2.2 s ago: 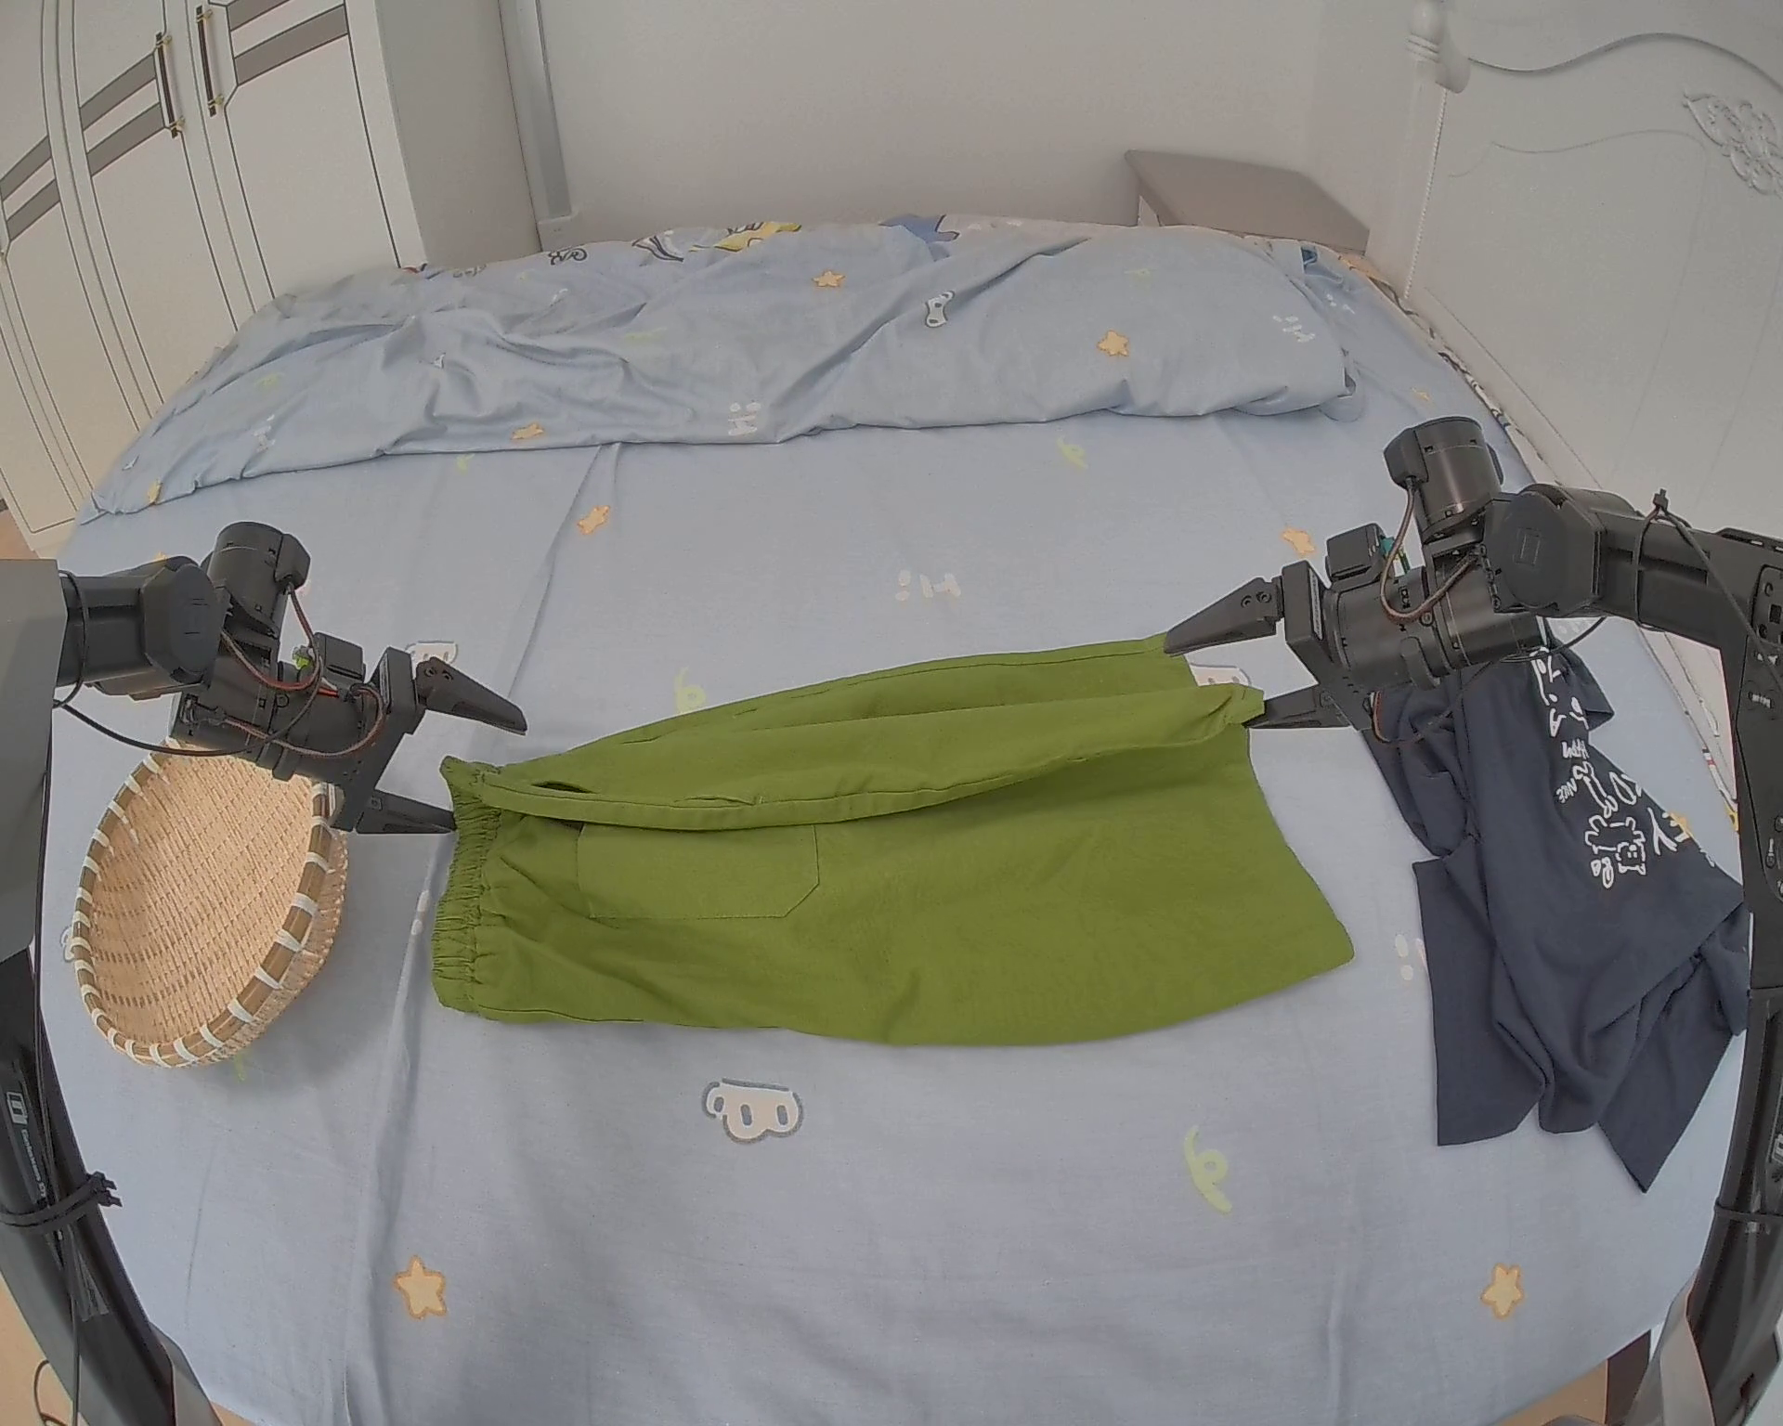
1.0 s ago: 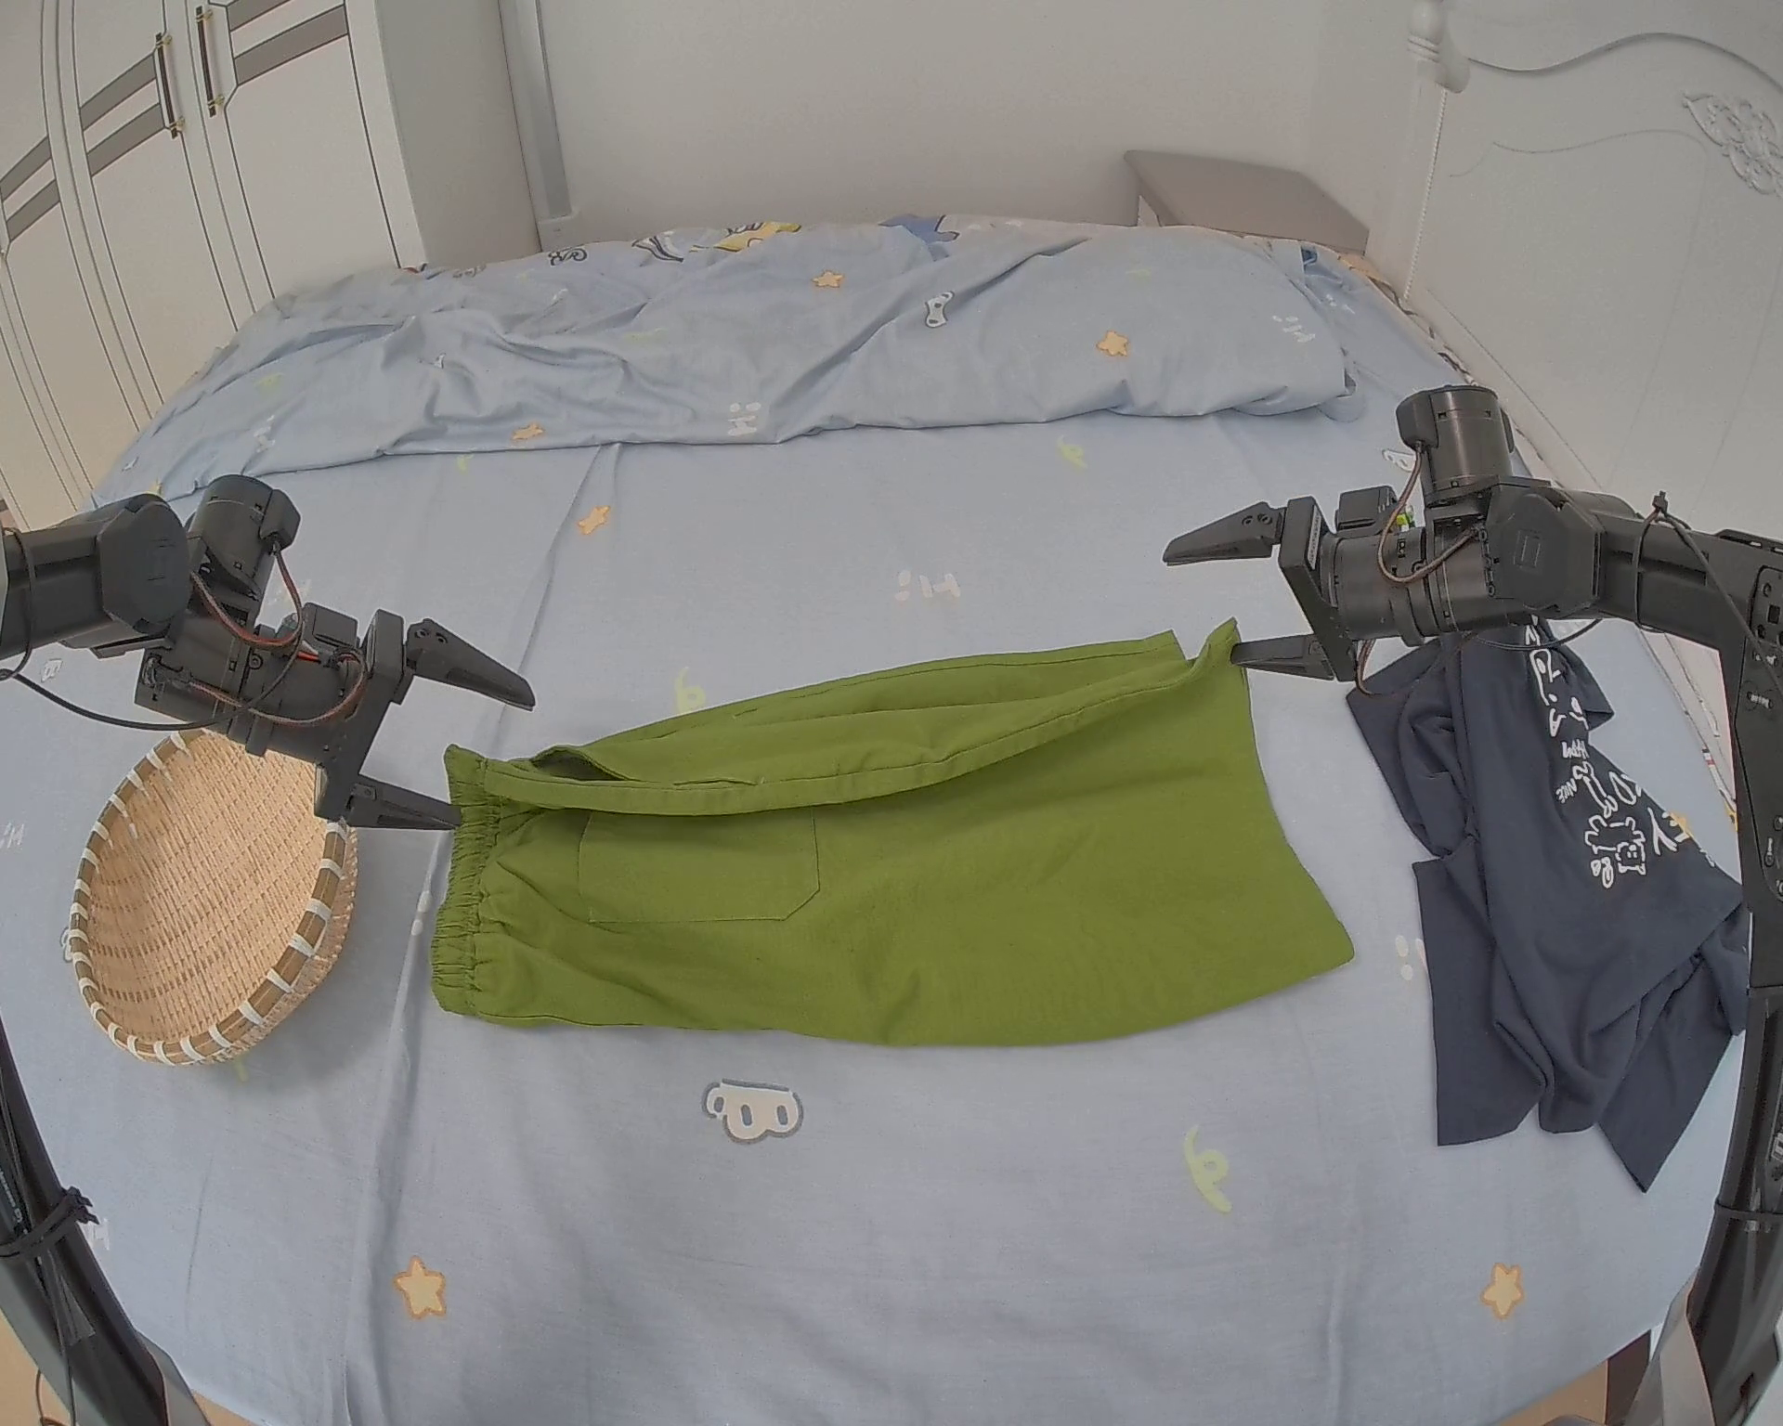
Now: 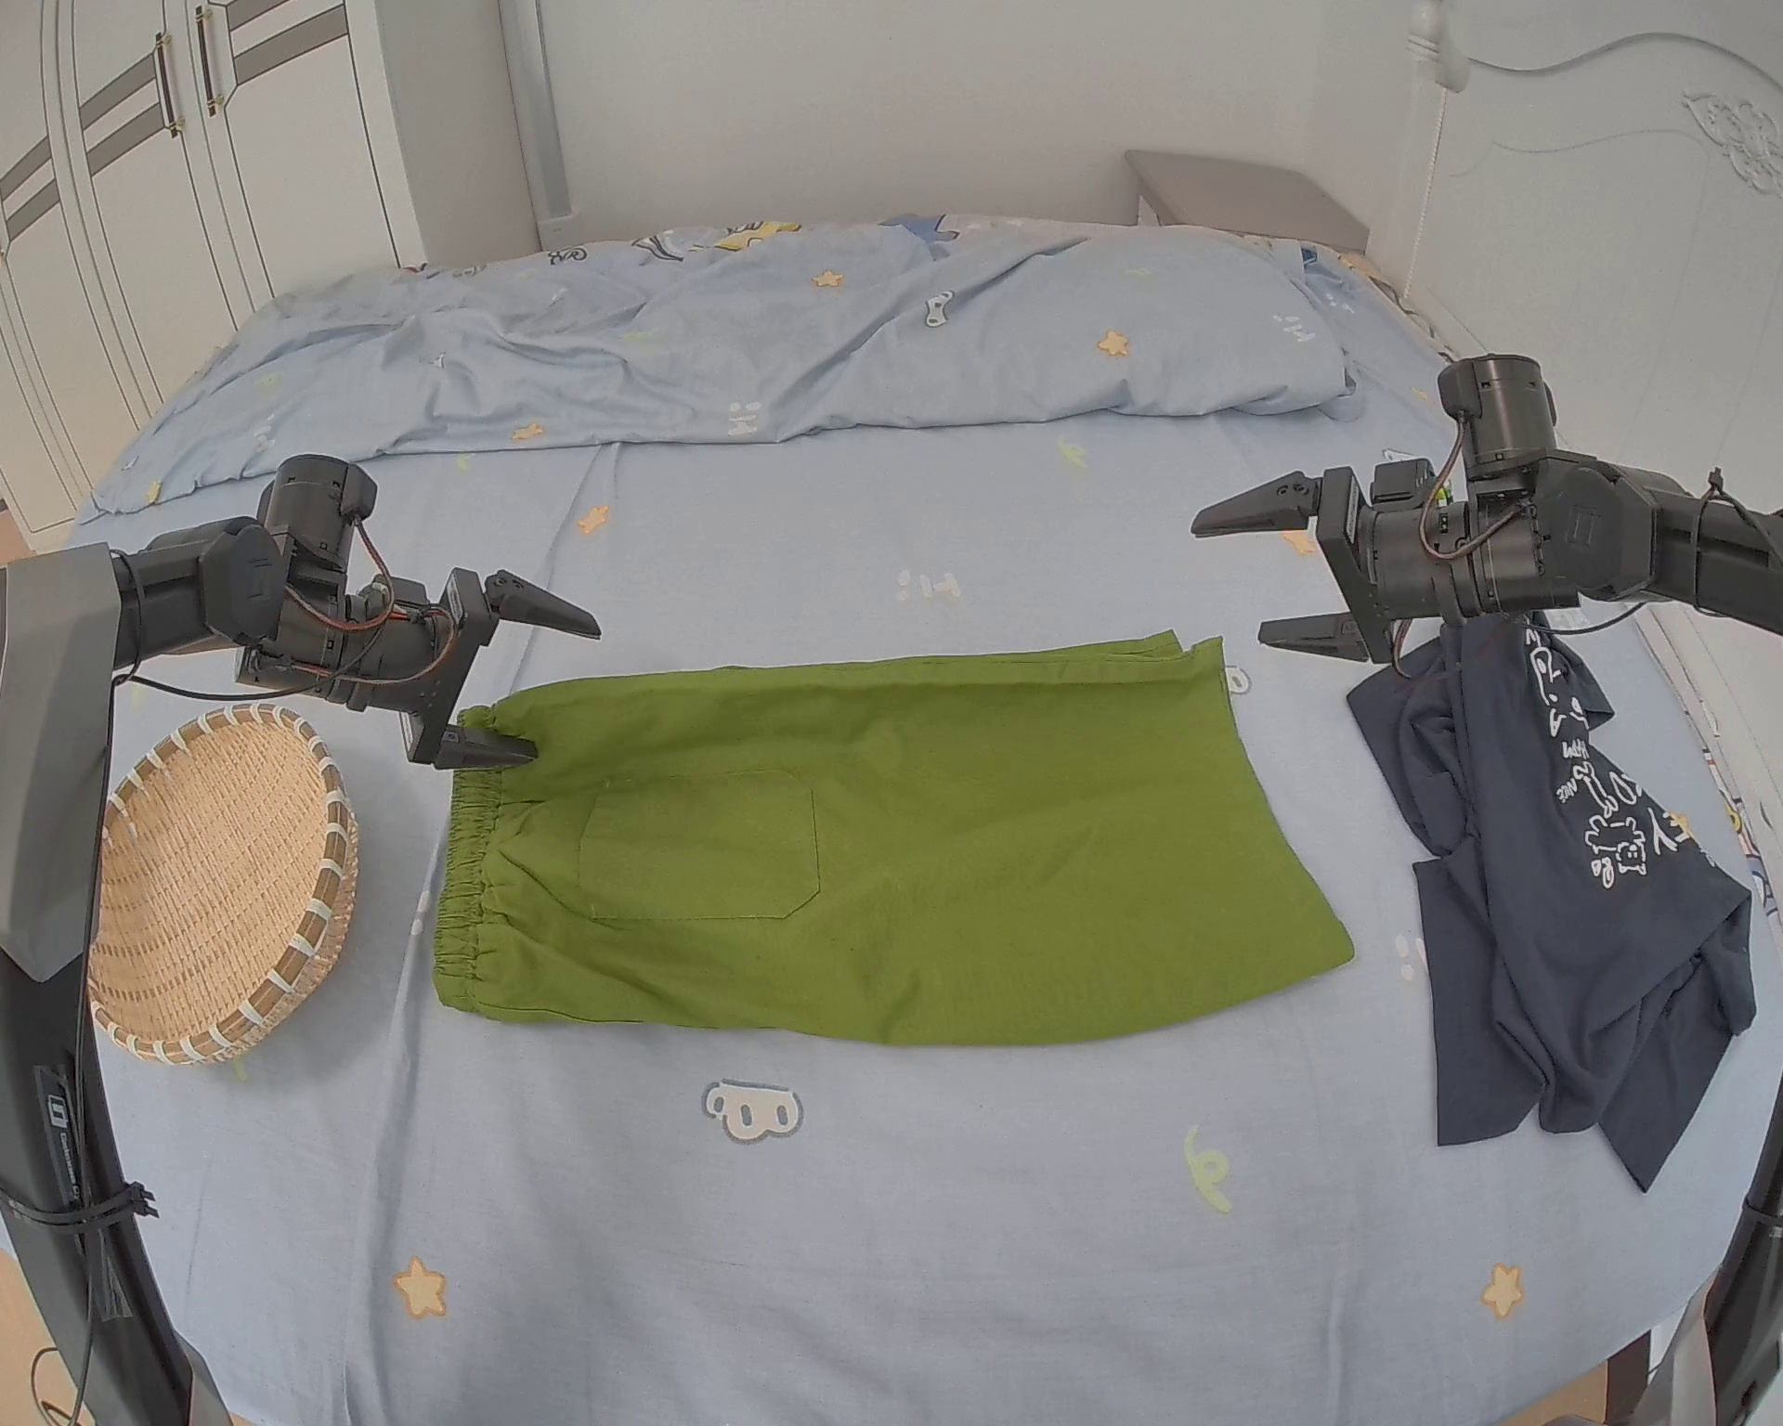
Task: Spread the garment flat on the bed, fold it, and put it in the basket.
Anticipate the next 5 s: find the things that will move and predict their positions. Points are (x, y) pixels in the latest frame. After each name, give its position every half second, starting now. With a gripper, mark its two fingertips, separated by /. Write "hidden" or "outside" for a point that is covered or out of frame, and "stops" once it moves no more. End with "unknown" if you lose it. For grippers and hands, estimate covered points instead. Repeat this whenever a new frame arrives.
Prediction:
robot's left gripper: (527, 739)/(584, 625) (492, 832)/(555, 721) (431, 895)/(506, 834) (428, 901)/(510, 857) (454, 919)/(538, 878) (481, 917)/(555, 867) (509, 893)/(521, 884) (502, 868)/(514, 859) stops
robot's right gripper: (1190, 536)/(1254, 637) (1240, 628)/(1305, 730) (1270, 664)/(1332, 764) (1273, 668)/(1334, 766) (1274, 667)/(1336, 766) (1273, 669)/(1334, 768) (1271, 679)/(1334, 773) (1254, 828)/(1336, 873) (1224, 859)/(1298, 908) (1186, 887)/(1254, 934) (1232, 907)/(1239, 912)

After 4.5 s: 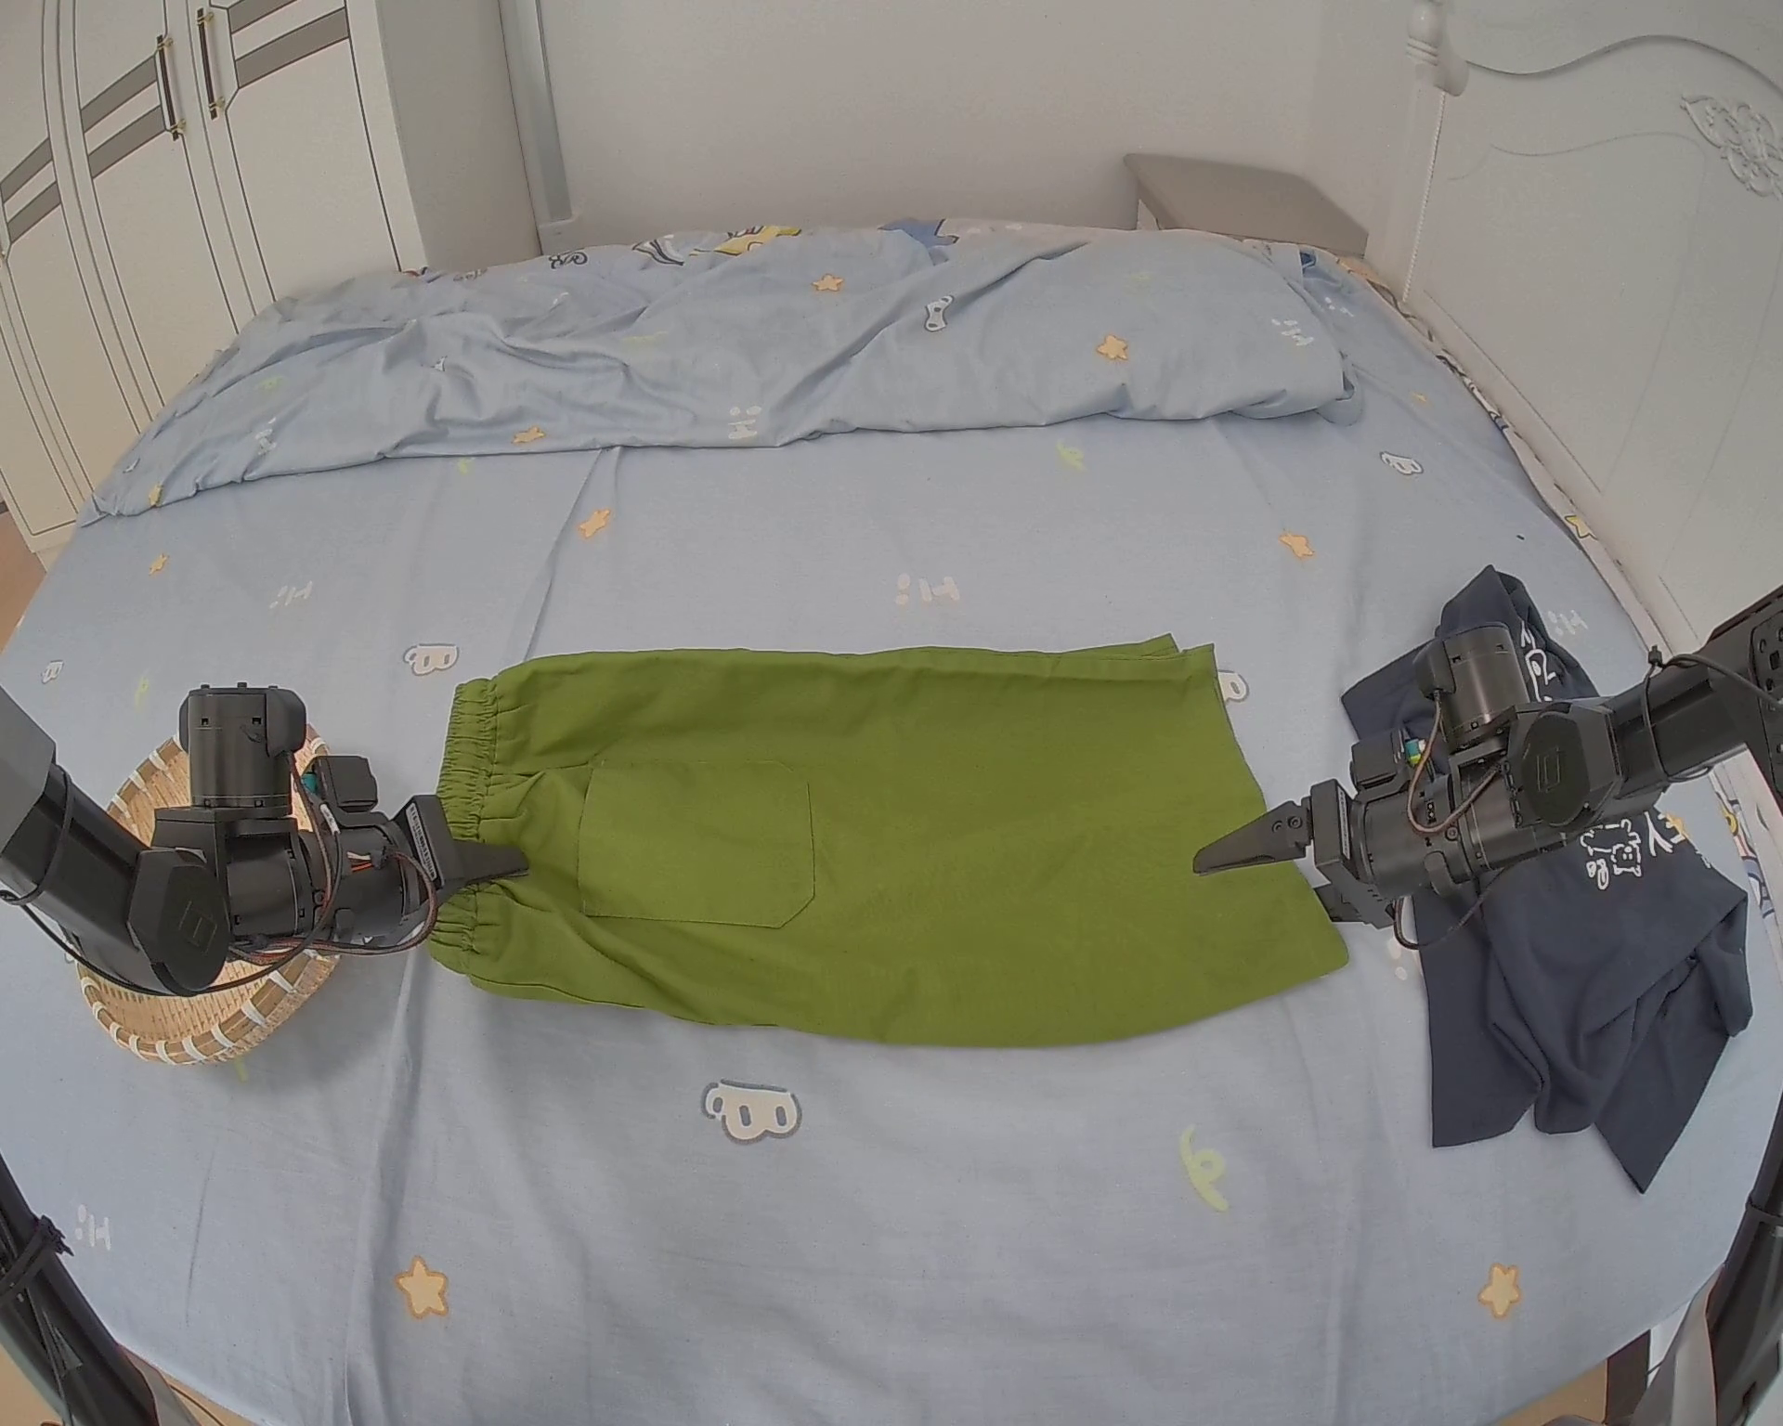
green shorts: (875, 838) (873, 838) (879, 856) (894, 966) (891, 1161) (880, 1184) (833, 1176) (755, 1148) (730, 1128) (772, 1120) (864, 1129)
robot's left gripper: (500, 862)/(512, 852) (500, 860)/(512, 850) (498, 891)/(509, 879) (466, 985)/(479, 976) (433, 1186)/(446, 1181) (427, 1207)/(439, 1203) (368, 1164)/(380, 1160) (285, 1062)/(298, 1058) (274, 1026)/(291, 1026) (402, 988)/(425, 996) (685, 1083)/(716, 1098)
robot's right gripper: (1186, 887)/(1254, 934) (1232, 907)/(1239, 912) (1254, 892)/(1260, 897) (1317, 1024)/(1323, 1028) (1324, 1235)/(1330, 1235) (1289, 1274)/(1340, 1267) (1324, 1064)/(1385, 1076) (1356, 936)/(1413, 964) (1356, 937)/(1412, 965) stops

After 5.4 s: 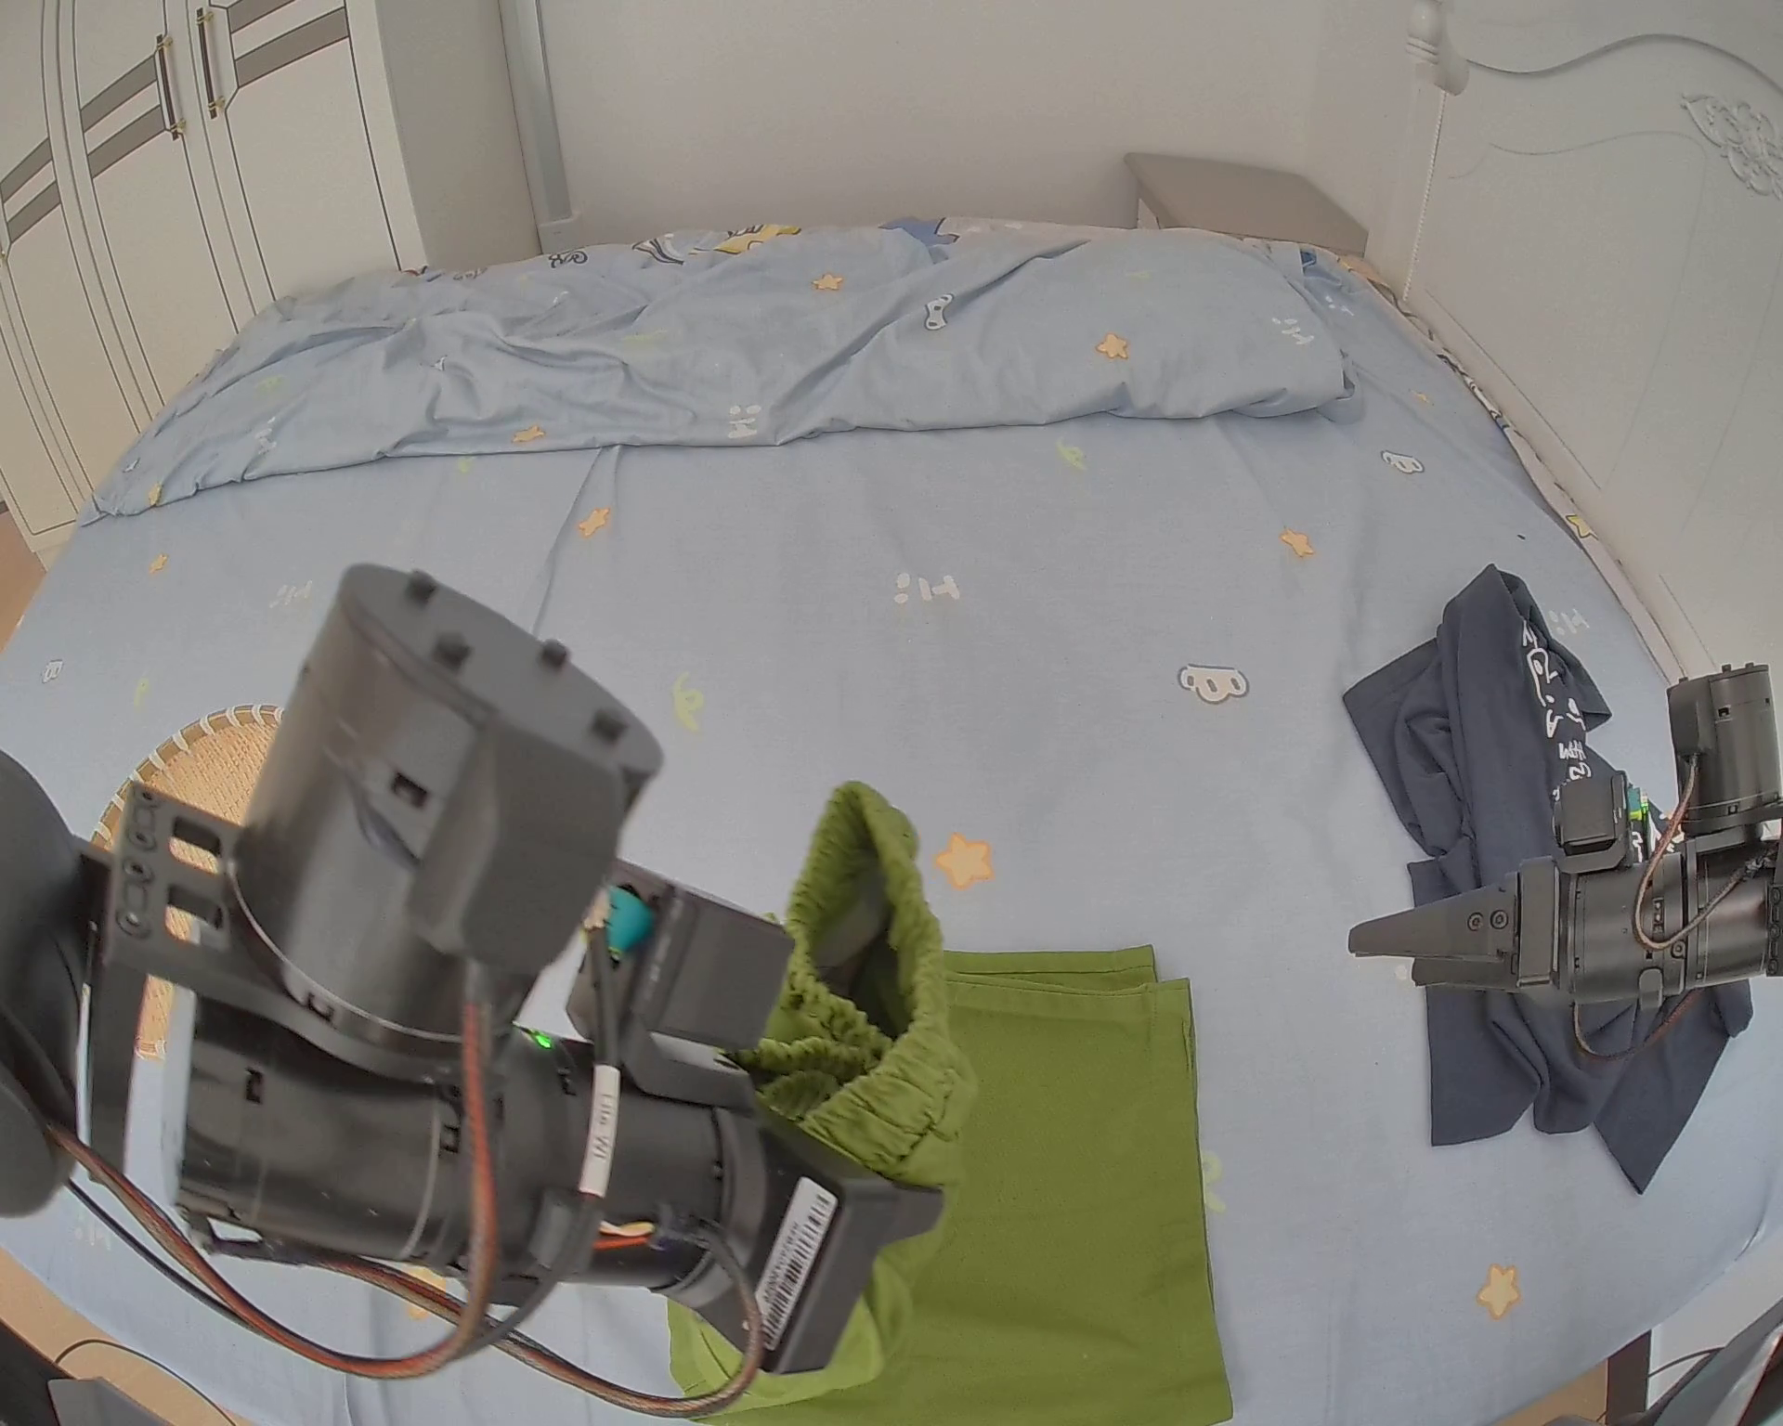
green shorts: (931, 1153) (954, 1183) (958, 1193) (959, 1195) (961, 1194) (963, 1193) (964, 1192) (969, 1189) (910, 1136) (779, 1013) (691, 961)
robot's left gripper: (894, 1164)/(928, 1184) (957, 1178)/(1136, 1272) (1065, 1022)/(1290, 1029) (655, 1006)/(762, 958) (673, 1161)/(773, 1158) (717, 1181)/(812, 1182) (775, 1209)/(872, 1221) (839, 1237)/(869, 1239) (811, 1188)/(821, 1186) (716, 950)/(725, 946) (633, 871)/(642, 865)
robot's right gripper: (1346, 946)/(1406, 972) (1338, 955)/(1400, 980) (1315, 983)/(1378, 1001) (1174, 1160)/(1240, 1104) (917, 1308)/(1038, 1218) (1068, 1183)/(1178, 1153) (1129, 1204)/(1230, 1183) (1151, 1152)/(1246, 1135) (1251, 911)/(1329, 939) (1302, 844)/(1366, 889) (1306, 842)/(1370, 887)

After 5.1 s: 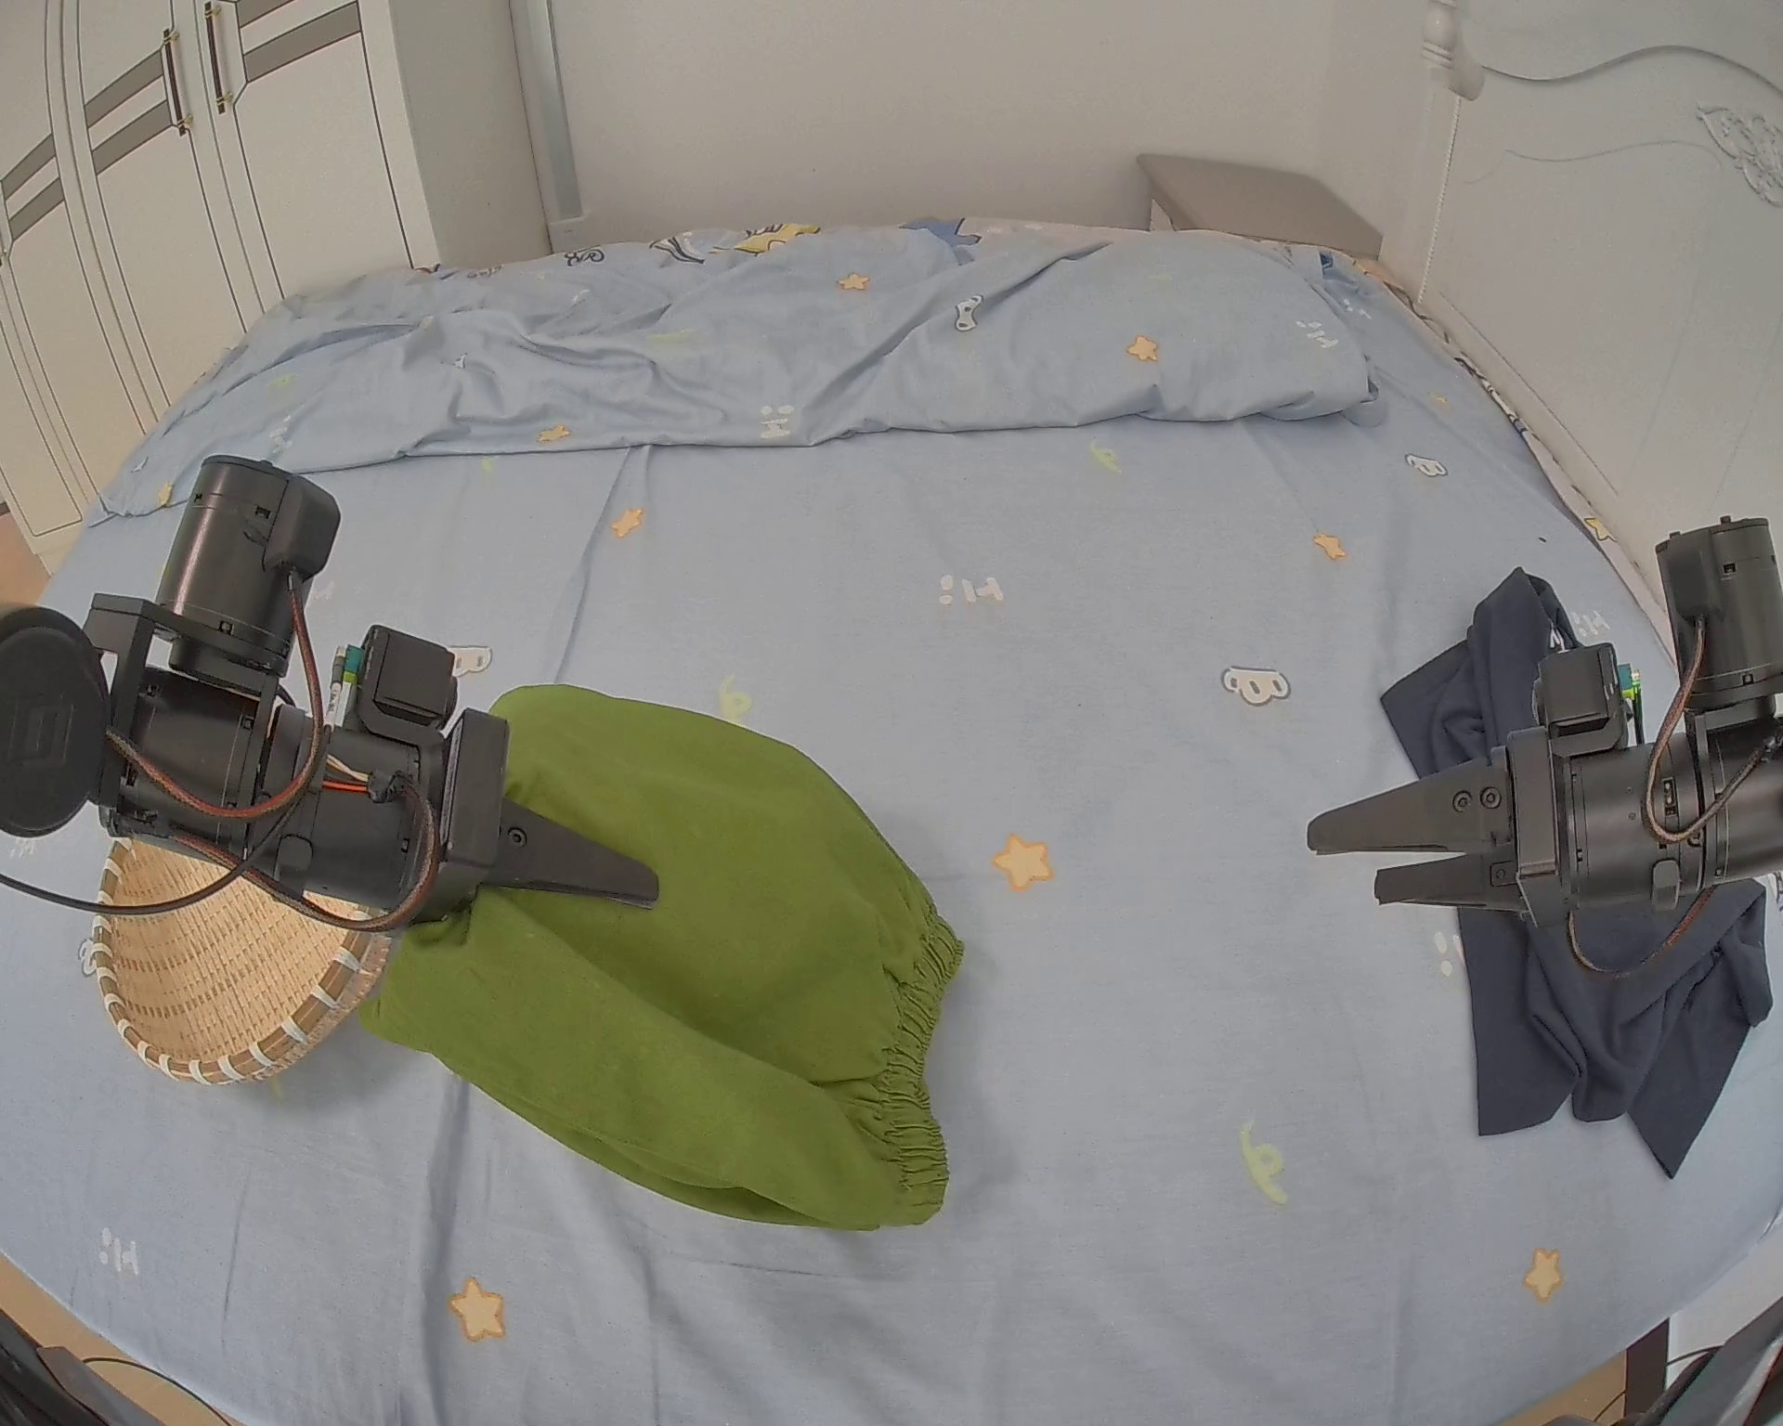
green shorts: (677, 955) (705, 978) (631, 875) (557, 772) (486, 677) (432, 711) (412, 868) (410, 915) stops
robot's left gripper: (636, 873)/(645, 867) (660, 897)/(670, 893) (651, 885)/(660, 881) (557, 690)/(566, 686) (356, 506)/(362, 499) (287, 574)/(292, 568) (317, 856)/(323, 850) (365, 892)/(371, 883) (392, 943)/(429, 907) (272, 996)/(380, 909) (188, 1019)/(301, 966)
robot's right gripper: (1306, 842)/(1370, 887) (1306, 842)/(1370, 888) (1310, 841)/(1374, 886) (1310, 843)/(1374, 888) (1311, 842)/(1375, 887) (1323, 836)/(1383, 880) (1328, 848)/(1386, 888) (1330, 854)/(1386, 892) (1329, 855)/(1385, 893) (1332, 848)/(1389, 888) (1407, 917)/(1456, 925)

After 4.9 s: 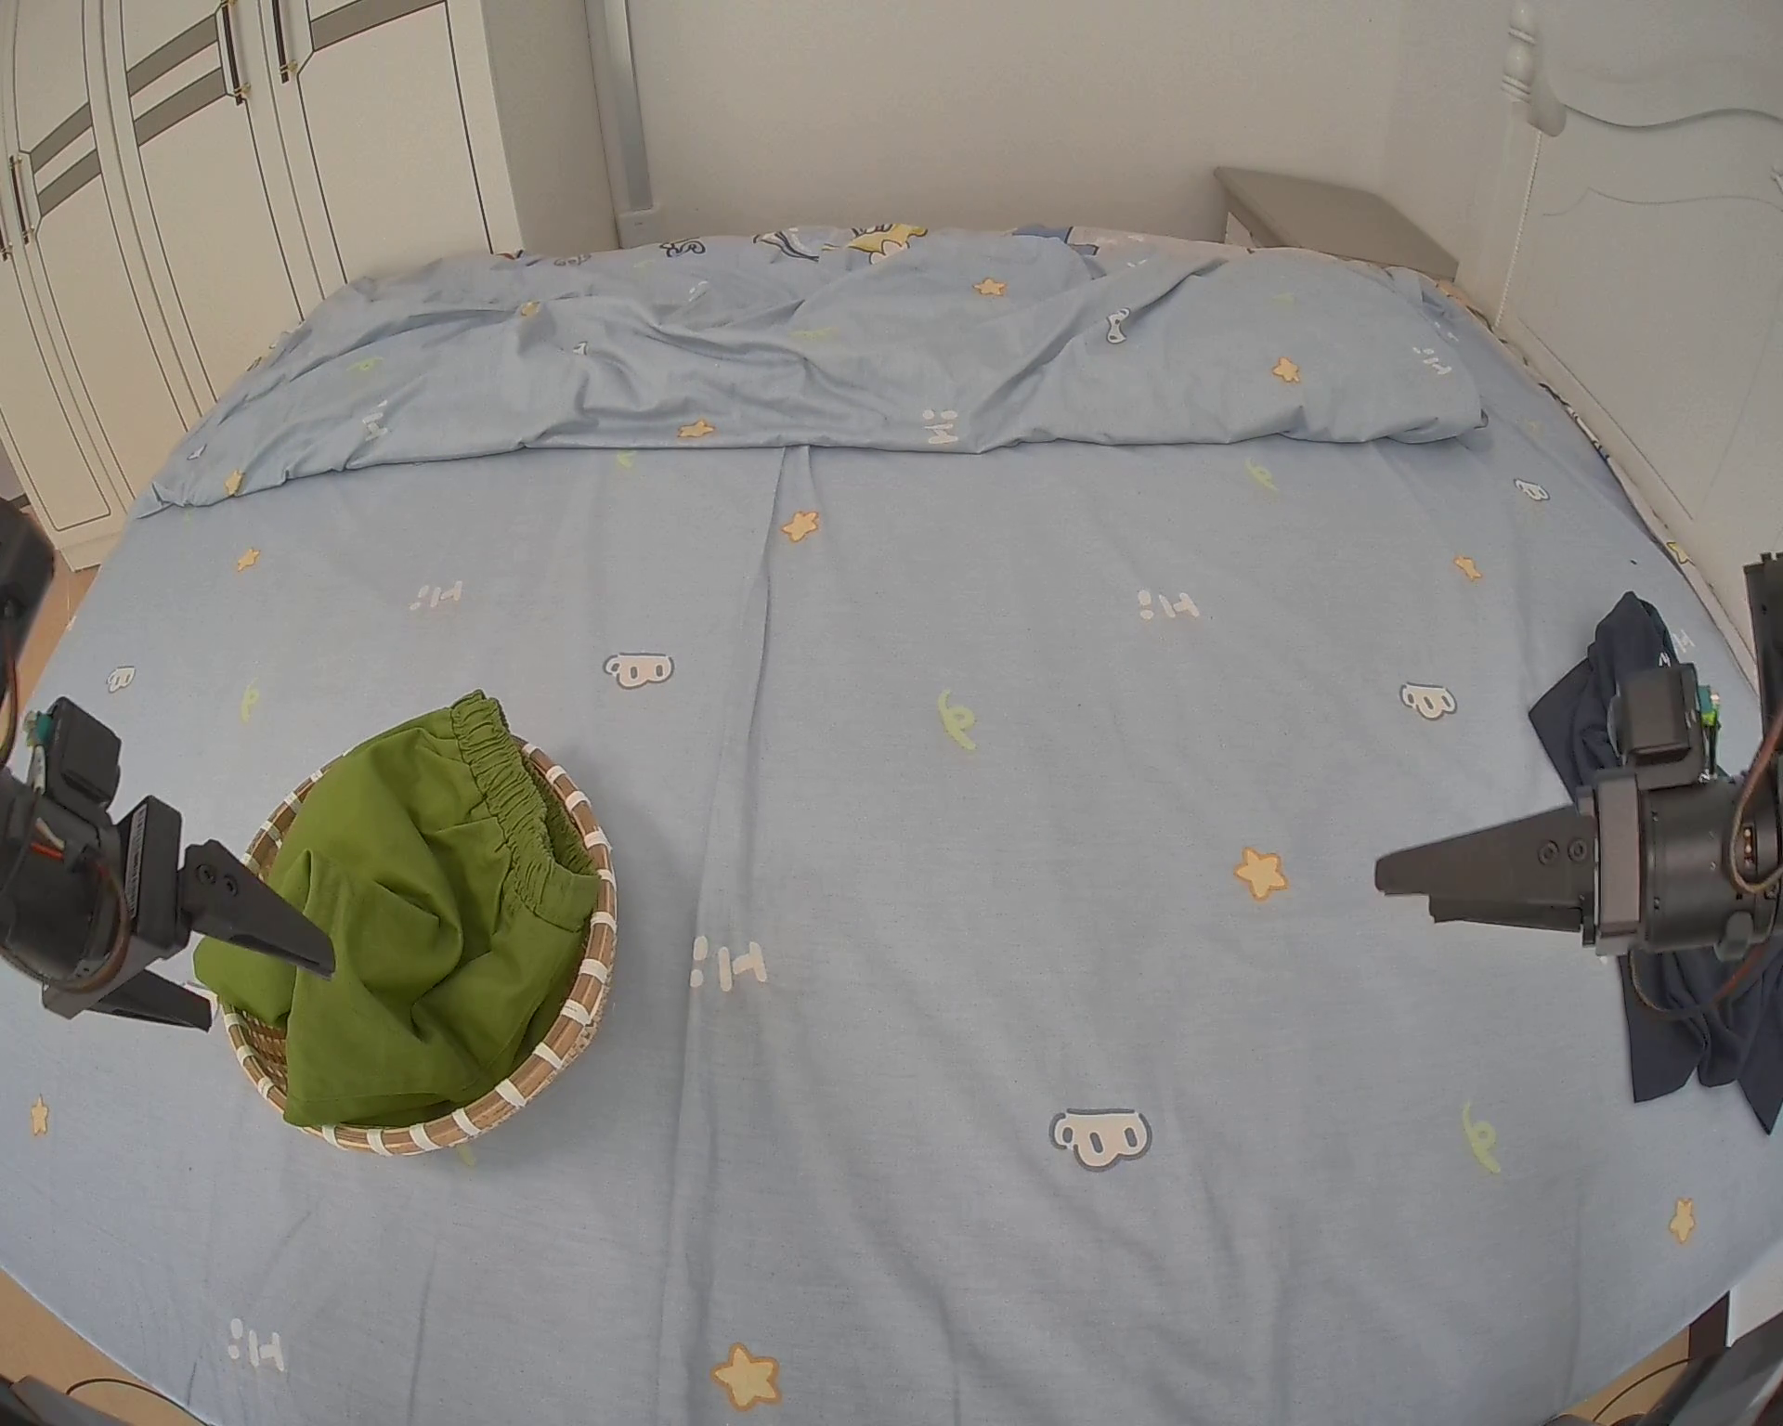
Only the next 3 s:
robot's left gripper: (205, 999)/(320, 940) (53, 1158)/(129, 1144) (84, 1281)/(154, 1289) (47, 1164)/(161, 1236) (87, 1196)/(214, 1272) stops
robot's right gripper: (1374, 881)/(1425, 905) (1557, 1154)/(1588, 1075) (1614, 1342)/(1660, 1227) (1640, 1325)/(1708, 1214) (1676, 1212)/(1760, 1136) (1701, 1167)/(1779, 1129) (1685, 1187)/(1777, 1125)

